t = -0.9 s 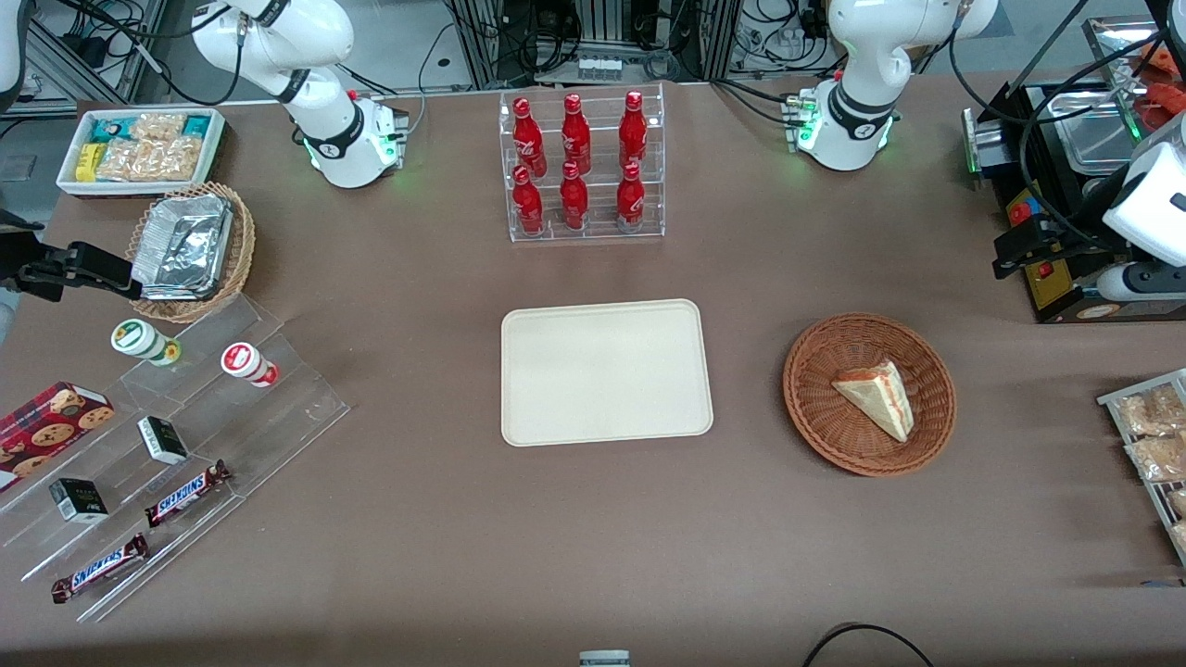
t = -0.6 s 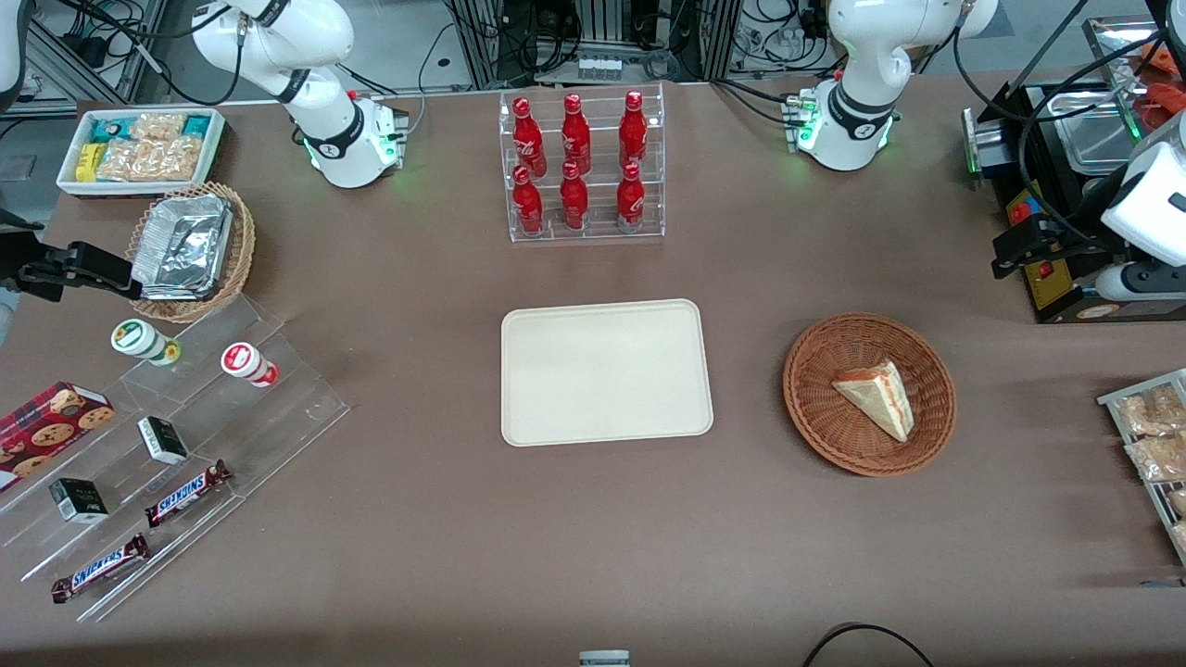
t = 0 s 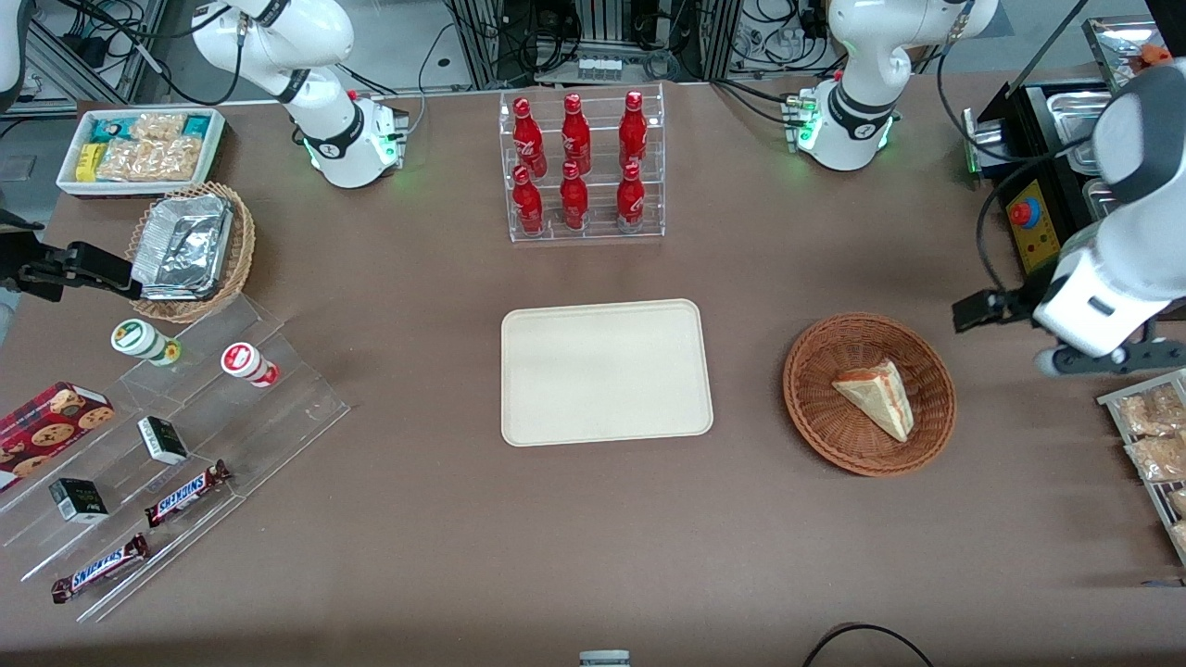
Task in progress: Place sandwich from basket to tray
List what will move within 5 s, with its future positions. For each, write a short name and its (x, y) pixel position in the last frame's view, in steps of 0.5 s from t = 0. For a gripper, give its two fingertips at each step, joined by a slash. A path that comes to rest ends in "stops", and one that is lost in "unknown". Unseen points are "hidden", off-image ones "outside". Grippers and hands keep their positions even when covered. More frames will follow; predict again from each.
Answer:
triangular sandwich: (878, 396) (878, 396) (878, 396) (878, 396) (878, 396) (883, 396) (865, 379) (778, 348) (675, 345) (613, 352) (611, 352)
gripper: (961, 325)/(1030, 319) (919, 373)/(972, 352) (892, 388)/(927, 356) (877, 394)/(907, 363) (867, 398)/(891, 372) (875, 395)/(885, 384) (871, 365)/(880, 358) (766, 325)/(777, 322) (667, 325)/(678, 323) (608, 337)/(618, 336) (610, 343)/(620, 342)

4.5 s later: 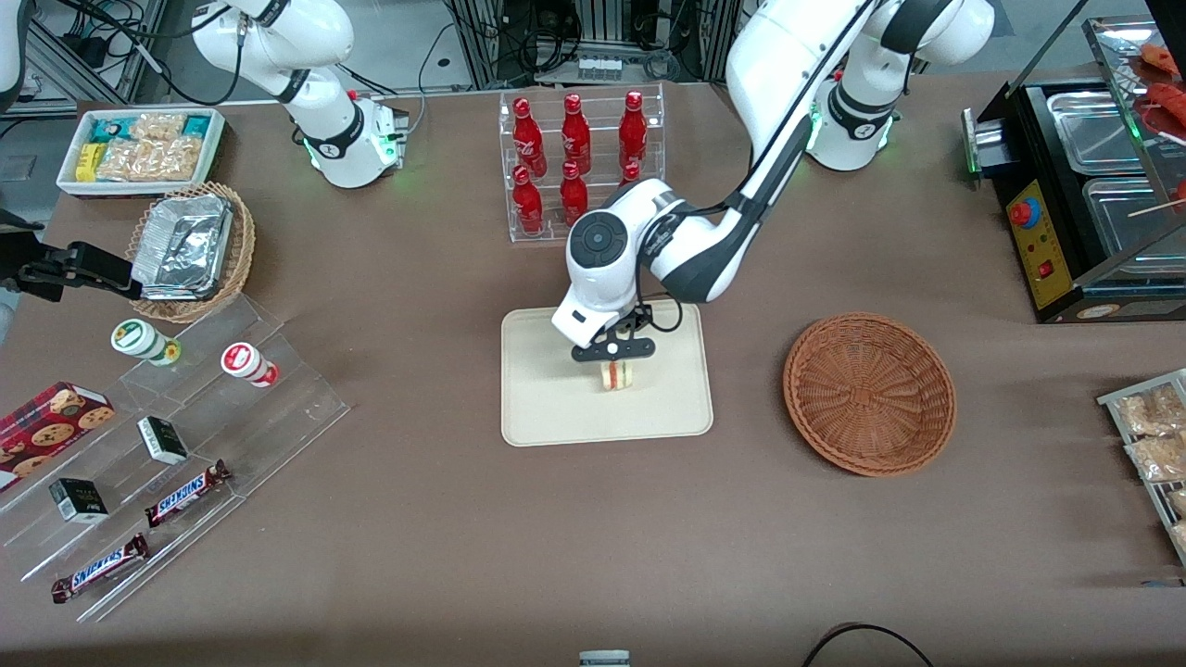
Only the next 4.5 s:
gripper: (610, 336)/(620, 335) (610, 343)/(619, 341) (605, 339)/(615, 339) (593, 340)/(622, 337) (589, 323)/(644, 312) (694, 311)/(756, 287) (862, 288)/(934, 272) (979, 250)/(1053, 241) (1003, 243)/(1077, 233) (1008, 289)/(1085, 285)

